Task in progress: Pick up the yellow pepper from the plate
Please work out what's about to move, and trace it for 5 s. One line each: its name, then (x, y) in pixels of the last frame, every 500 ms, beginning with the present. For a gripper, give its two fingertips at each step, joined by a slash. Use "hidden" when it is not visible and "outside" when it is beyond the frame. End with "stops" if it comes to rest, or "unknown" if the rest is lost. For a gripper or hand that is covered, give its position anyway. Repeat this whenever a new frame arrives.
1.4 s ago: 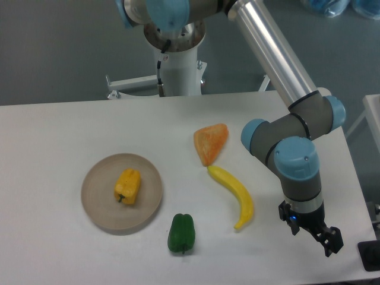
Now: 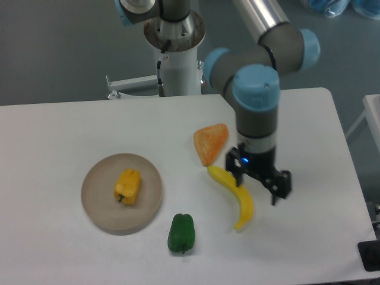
yellow pepper: (128, 186) (128, 186) (128, 186) (128, 186) (128, 186) (128, 186) (125, 186) (150, 184) (198, 180) (248, 174) (275, 172)
gripper: (277, 203)/(243, 185) (205, 170)/(172, 158) (163, 169)/(131, 157) (153, 176)/(123, 164) (144, 182)/(115, 169) (139, 185)/(112, 171) (135, 184)/(120, 177) (132, 183)/(122, 178) (194, 177)/(182, 173) (268, 171)/(256, 165) (286, 169)/(273, 163)

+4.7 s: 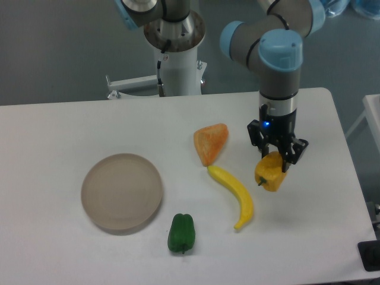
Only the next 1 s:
yellow pepper: (271, 172) (279, 173) (280, 173)
gripper: (282, 168)/(269, 162) (288, 171)/(275, 165) (289, 171)/(277, 165)

